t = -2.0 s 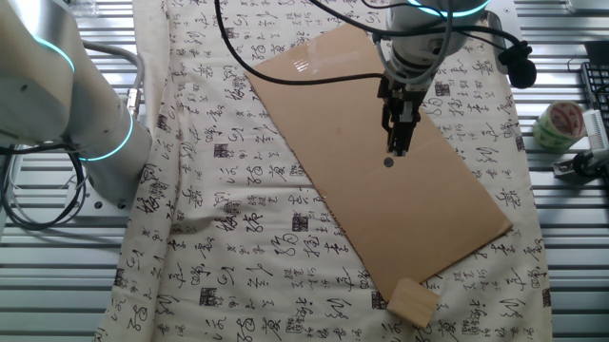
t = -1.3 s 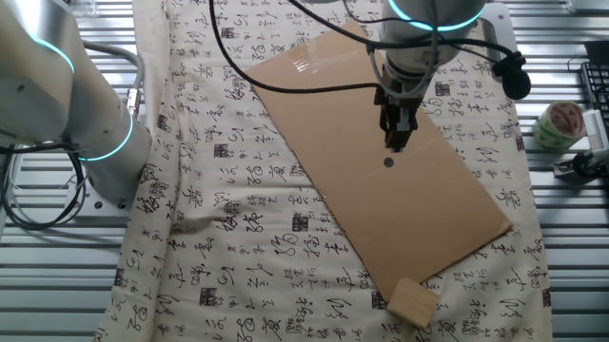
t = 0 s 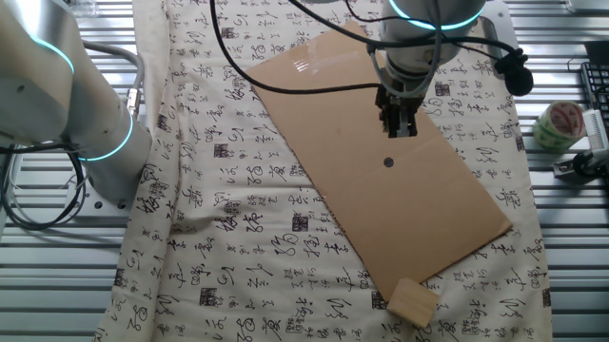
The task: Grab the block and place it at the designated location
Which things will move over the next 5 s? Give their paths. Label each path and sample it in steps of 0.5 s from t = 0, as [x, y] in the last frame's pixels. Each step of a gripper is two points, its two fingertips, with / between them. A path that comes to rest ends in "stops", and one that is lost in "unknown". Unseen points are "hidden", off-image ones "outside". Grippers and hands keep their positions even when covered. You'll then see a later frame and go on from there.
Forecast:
gripper: [389, 130]/[389, 130] [387, 138]/[387, 138] [386, 144]/[388, 149] [383, 147]/[389, 165] [378, 149]/[391, 184] [374, 147]/[394, 197] [370, 157]/[393, 207] [370, 168]/[392, 212] [370, 173]/[392, 211] stops

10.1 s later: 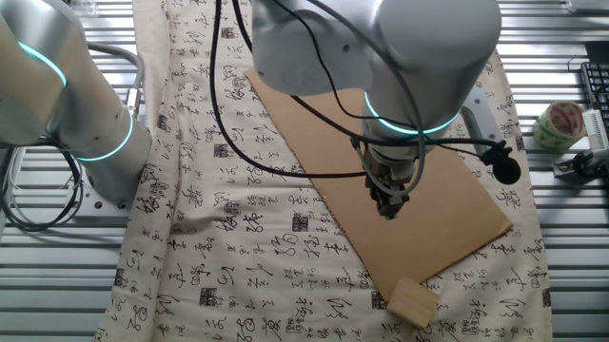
gripper: [374, 179]/[383, 210] [374, 179]/[383, 210] [375, 190]/[381, 211] [375, 201]/[382, 221] [380, 211]/[393, 241] [383, 224]/[399, 255] [386, 231]/[402, 262] [390, 244]/[402, 267] [393, 251]/[404, 272] [391, 253]/[408, 283] [392, 261]/[404, 282]

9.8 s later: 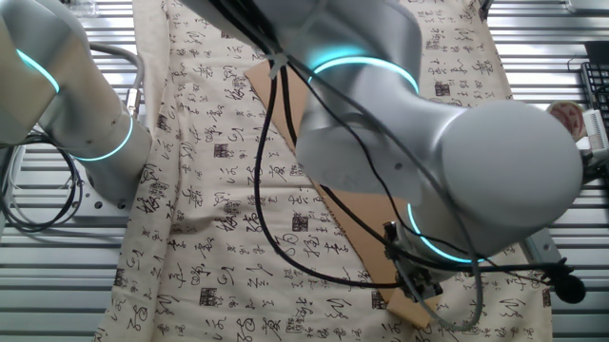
gripper: [394, 262]/[403, 284] [396, 267]/[405, 289] [407, 276]/[417, 299] [409, 281]/[420, 303] [408, 282]/[421, 303] [406, 282]/[421, 301] [406, 282]/[423, 301] [398, 278]/[428, 307] [395, 274]/[441, 317] [396, 278]/[442, 321] [397, 281]/[442, 323]

